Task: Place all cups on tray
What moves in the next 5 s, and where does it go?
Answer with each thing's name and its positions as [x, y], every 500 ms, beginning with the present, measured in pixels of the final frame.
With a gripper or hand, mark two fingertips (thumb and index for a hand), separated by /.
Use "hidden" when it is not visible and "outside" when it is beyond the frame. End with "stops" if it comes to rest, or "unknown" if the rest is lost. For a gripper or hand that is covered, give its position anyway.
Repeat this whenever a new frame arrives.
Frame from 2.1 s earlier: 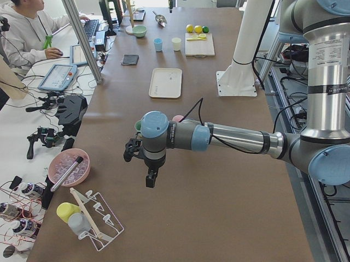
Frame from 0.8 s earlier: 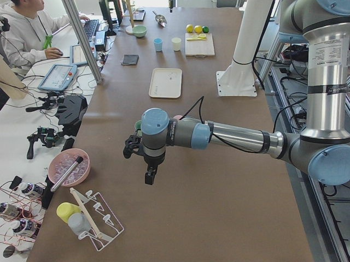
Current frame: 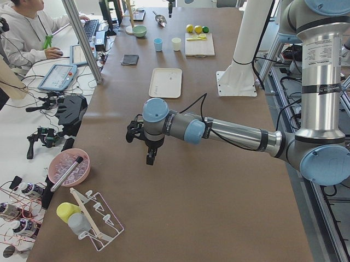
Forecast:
pink cup: hidden hidden hidden [179, 123] [179, 123] [179, 123] [175, 111] [171, 97] [169, 88] stops
human hand on the right: [85, 20]/[90, 20] [84, 19]/[88, 20] [85, 21]/[91, 21] [87, 23]/[95, 23] [87, 24]/[96, 23] [87, 24]/[96, 22] [86, 25]/[94, 24] [85, 26]/[91, 25] [84, 28]/[88, 28] [84, 30]/[87, 31] [84, 25]/[88, 26]
robot's left gripper: [151, 162]/[156, 145] [155, 151]/[157, 135] [165, 137]/[166, 123] [169, 134]/[170, 120] [175, 131]/[176, 118] [180, 134]/[181, 123] [180, 123]/[180, 122] [175, 101]/[175, 101] [170, 91]/[170, 91] stops
robot's right gripper: [170, 19]/[170, 15] [172, 28]/[173, 24] [175, 35]/[175, 31] [177, 41]/[177, 37] [178, 42]/[178, 41] [177, 42]/[177, 42] [174, 47]/[174, 47] [176, 56]/[176, 56] [177, 64]/[177, 64] [172, 60]/[173, 57] [162, 38]/[161, 34]

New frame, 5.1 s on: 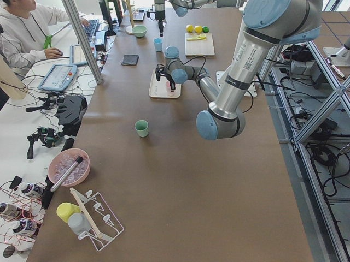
green cup: [142, 128] [142, 128] [142, 128] [142, 128] [142, 127] [143, 125] [143, 123] [147, 104] [150, 86] [152, 87] [154, 87]
blue cup: [158, 45] [158, 45] [158, 45] [158, 46] [160, 52] [162, 59] [164, 65] hidden hidden hidden hidden
human hand on the right: [84, 25]/[89, 25] [85, 24]/[91, 24] [86, 24]/[94, 23] [87, 24]/[96, 23] [87, 24]/[96, 23] [87, 24]/[96, 23] [87, 23]/[96, 22] [87, 24]/[96, 23] [87, 24]/[96, 23] [87, 21]/[94, 19] [87, 18]/[92, 17]
robot's left gripper: [171, 92]/[171, 88] [160, 99]/[160, 88] [148, 112]/[150, 100] [139, 128]/[144, 116] [136, 136]/[140, 125] [140, 135]/[143, 126] [142, 127]/[142, 127] [142, 103]/[142, 102] [154, 87]/[154, 87] [155, 88]/[155, 87] [153, 91]/[153, 83]
robot's right gripper: [161, 37]/[160, 32] [159, 37]/[158, 32] [159, 41]/[159, 36] [159, 43]/[159, 42] [158, 47]/[158, 47] [161, 58]/[161, 58] [164, 63]/[164, 63] [163, 64]/[164, 62] [156, 53]/[157, 49] [156, 46]/[157, 43] [155, 43]/[156, 39]

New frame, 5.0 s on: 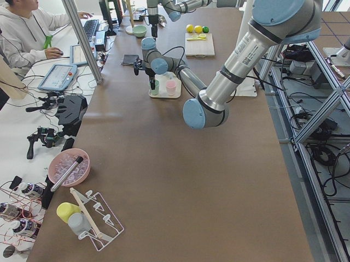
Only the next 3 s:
human hand on the right: [87, 18]/[92, 16] [87, 19]/[93, 18] [87, 21]/[93, 19] [87, 21]/[93, 20] [87, 21]/[93, 19] [87, 22]/[94, 19] [87, 24]/[96, 23]
robot's left gripper: [153, 90]/[153, 83] [149, 107]/[151, 96] [140, 146]/[147, 132] [151, 171]/[158, 155] stops
robot's right gripper: [155, 43]/[156, 39] [154, 33]/[155, 29] [159, 21]/[158, 17] [165, 17]/[163, 12] stops

